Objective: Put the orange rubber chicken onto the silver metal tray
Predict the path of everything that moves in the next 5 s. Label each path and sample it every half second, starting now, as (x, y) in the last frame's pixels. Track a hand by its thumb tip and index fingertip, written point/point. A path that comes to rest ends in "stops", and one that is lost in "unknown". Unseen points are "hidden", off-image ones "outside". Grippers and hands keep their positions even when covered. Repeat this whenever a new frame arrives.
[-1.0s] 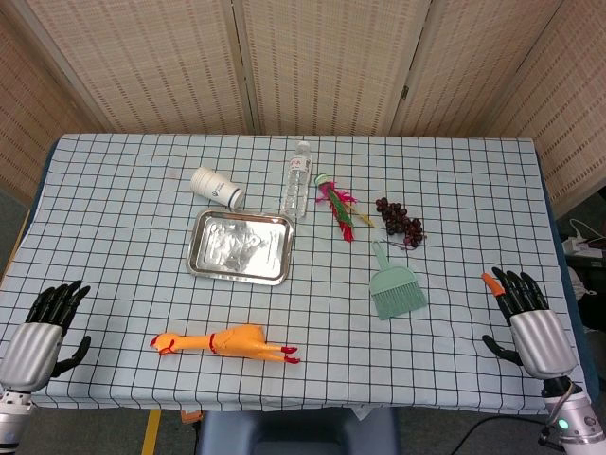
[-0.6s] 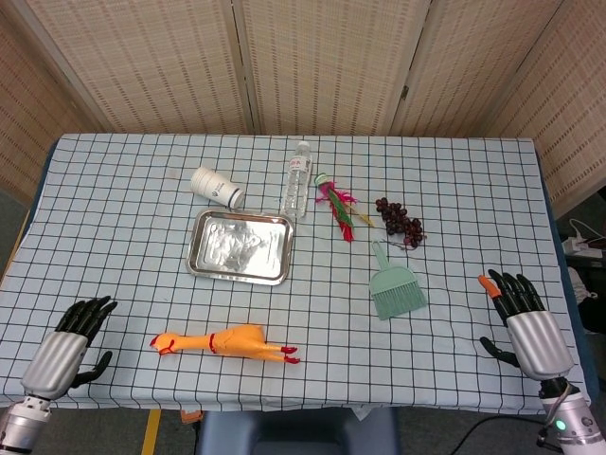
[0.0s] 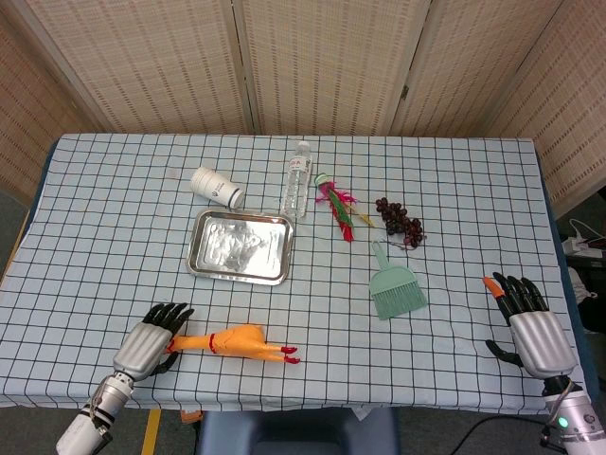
orange rubber chicken: (230, 343) (230, 343) (237, 344) (242, 339) (248, 338) (254, 338) (261, 337) (264, 337) (261, 337) stops
left robot hand: (176, 353)/(193, 310) (194, 355)/(205, 307) (202, 345)/(208, 324) (206, 344)/(211, 324) (213, 347)/(218, 328) (219, 346)/(224, 327) (224, 344)/(229, 324) (228, 344)/(232, 325) (224, 347)/(231, 327) (219, 347)/(228, 327) (216, 343)/(225, 323)
right robot hand: (488, 341)/(485, 278) (485, 344)/(480, 282) (485, 345)/(479, 282) (481, 348)/(474, 286) (443, 359)/(430, 296) (376, 364)/(358, 302) (316, 362)/(298, 300) (284, 356)/(270, 312) (274, 351)/(263, 318) (279, 357)/(265, 313) (283, 359)/(264, 305)

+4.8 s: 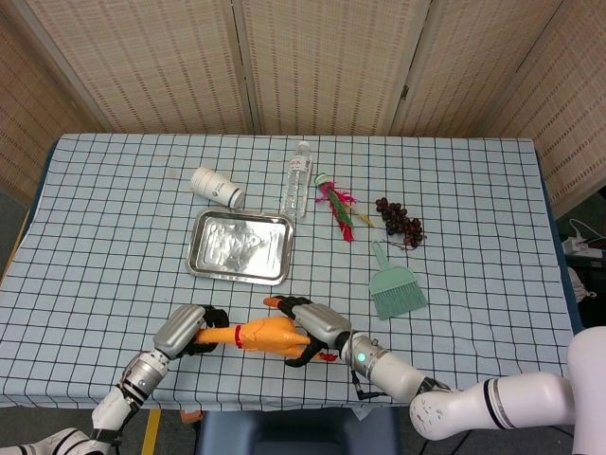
orange rubber chicken: (258, 336) (257, 336) (257, 335) (257, 333) (254, 321) (252, 289) (253, 256) (252, 248) (251, 254) stops
left robot hand: (215, 343)/(224, 323) (217, 344)/(226, 324) (218, 344)/(226, 323) (216, 342)/(225, 322) (213, 331)/(222, 312) (212, 302)/(219, 284) (212, 270)/(218, 251) (211, 258)/(218, 238) (212, 260)/(223, 227) (221, 264)/(231, 223) (227, 259)/(236, 217)
right robot hand: (286, 362)/(265, 301) (278, 354)/(263, 310) (273, 348)/(262, 315) (281, 352)/(265, 308) (299, 358)/(276, 291) (327, 341)/(307, 267) (357, 320)/(341, 247) (358, 320)/(341, 251) (357, 322)/(339, 253) (360, 321)/(343, 251) (363, 323)/(346, 252)

